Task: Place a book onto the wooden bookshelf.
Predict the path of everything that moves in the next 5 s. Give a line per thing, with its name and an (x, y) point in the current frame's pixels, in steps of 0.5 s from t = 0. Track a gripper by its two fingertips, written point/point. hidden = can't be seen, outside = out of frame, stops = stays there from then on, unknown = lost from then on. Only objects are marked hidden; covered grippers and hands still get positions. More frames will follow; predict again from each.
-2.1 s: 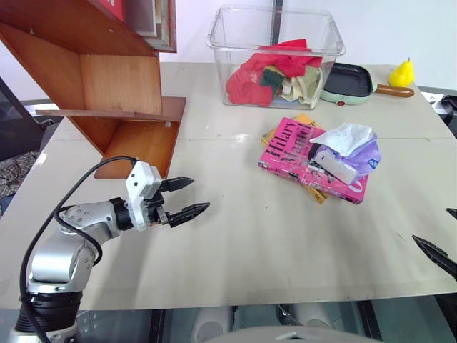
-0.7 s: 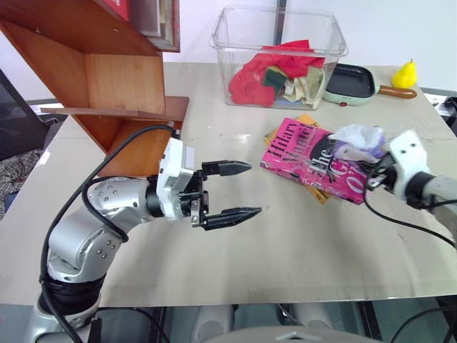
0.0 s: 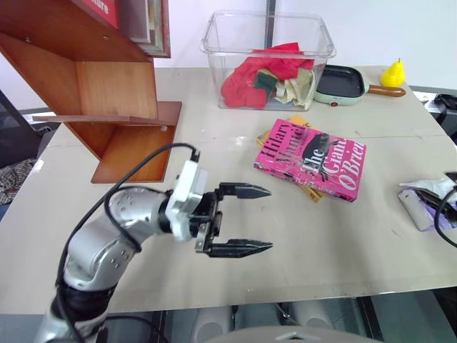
pink book: (316, 160) (316, 160) (316, 160) (316, 161) (316, 163) (316, 165) (319, 167) (323, 167) (295, 137) (260, 73) (204, 30)
left gripper: (271, 193)/(273, 245) (255, 188)/(268, 230) (240, 189)/(257, 221) (239, 193)/(253, 217) (251, 189)/(256, 205) (263, 186)/(259, 194) (289, 176)/(281, 186) (311, 169)/(303, 182) (282, 150)/(278, 156) (233, 92)/(229, 90) (167, 50)/(162, 38)
right gripper: (444, 173)/(413, 189) (375, 139)/(365, 146) (359, 119)/(354, 124) (370, 133)/(362, 146) (383, 157)/(371, 184) (396, 182)/(380, 221) (405, 207)/(378, 247) (413, 214)/(378, 251) (391, 175)/(361, 210) (367, 137)/(346, 172) (353, 117)/(340, 152)

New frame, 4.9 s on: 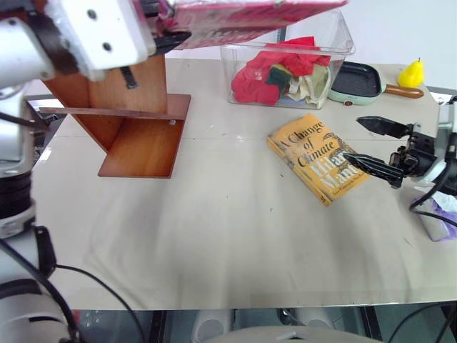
pink book: (239, 14) (128, 69) (113, 90) (101, 104) (104, 101) (101, 101) (97, 99) (102, 96) (95, 99) (87, 102) (86, 106)
left gripper: (191, 34)/(186, 21) (113, 87)/(110, 76) (111, 97)/(112, 101) (156, 109)/(168, 157) (215, 132)/(231, 142) (186, 103)/(221, 94) (182, 125)/(206, 126) (206, 159)/(225, 175) (195, 146)/(218, 158) (184, 134)/(212, 141) (185, 153)/(212, 164)
right gripper: (356, 119)/(342, 154) (347, 111)/(334, 151) (343, 106)/(330, 156) (349, 109)/(335, 155) (367, 112)/(348, 157) (385, 114)/(362, 159) (392, 136)/(368, 175) (398, 171)/(375, 202) (397, 174)/(374, 204) (395, 177)/(373, 207) (393, 181)/(371, 210)

